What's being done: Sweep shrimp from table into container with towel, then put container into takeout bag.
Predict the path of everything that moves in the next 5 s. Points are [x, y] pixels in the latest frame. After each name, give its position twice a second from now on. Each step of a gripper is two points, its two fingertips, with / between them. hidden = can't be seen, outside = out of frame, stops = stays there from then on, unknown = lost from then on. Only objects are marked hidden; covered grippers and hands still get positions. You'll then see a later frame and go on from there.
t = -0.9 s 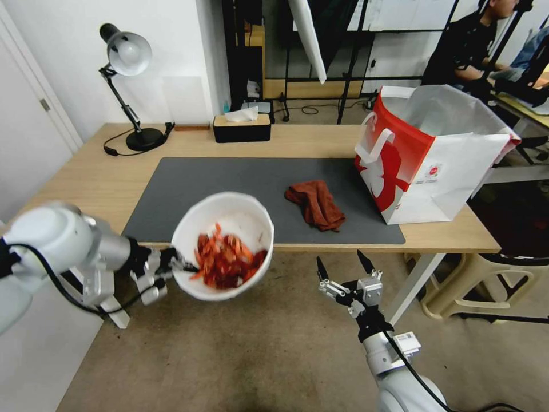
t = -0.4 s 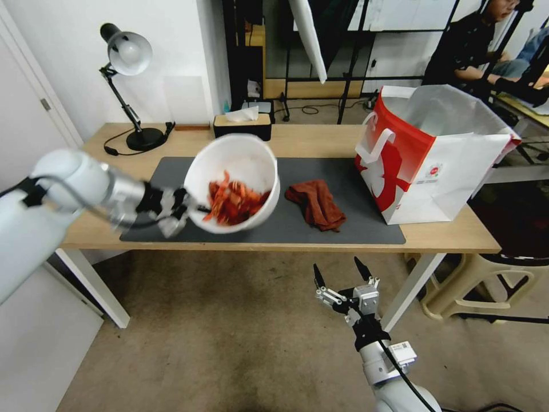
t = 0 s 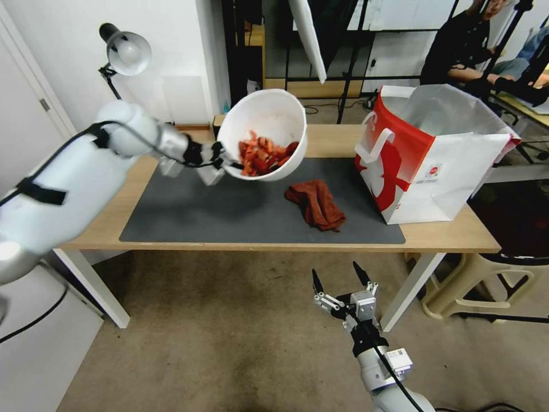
white bowl of shrimp: [262, 136] [323, 106] [351, 73] [411, 46] [407, 61] [421, 51] [440, 71] [442, 86] hidden hidden hidden
robot's left gripper: [240, 171]/[239, 171] [293, 143]/[292, 143] [320, 112]/[320, 112] [370, 91]/[370, 92] [367, 104]/[367, 104] [376, 94]/[376, 94] [389, 106]/[388, 106] [392, 112]/[384, 118] [406, 93]/[377, 116] [414, 53]/[394, 101] [342, 51]/[369, 81]
robot's right gripper: [354, 262]/[315, 270] [356, 272]/[316, 279] [357, 272]/[317, 278] [357, 273]/[317, 280] [358, 271]/[319, 277] [358, 270]/[319, 276] [359, 269]/[320, 275] [360, 268]/[321, 274] [358, 266]/[320, 272] [359, 267]/[320, 273] [358, 262]/[318, 267]

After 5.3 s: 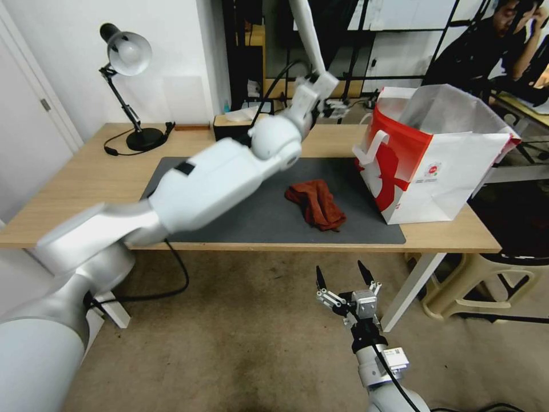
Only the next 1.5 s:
robot's left gripper: [311, 80]/[344, 99] [269, 117]/[305, 130] [206, 165]/[244, 174] [177, 226]/[219, 230]
robot's right gripper: [359, 262]/[319, 268] [363, 261]/[322, 265] [365, 259]/[324, 264] [378, 250]/[335, 253]

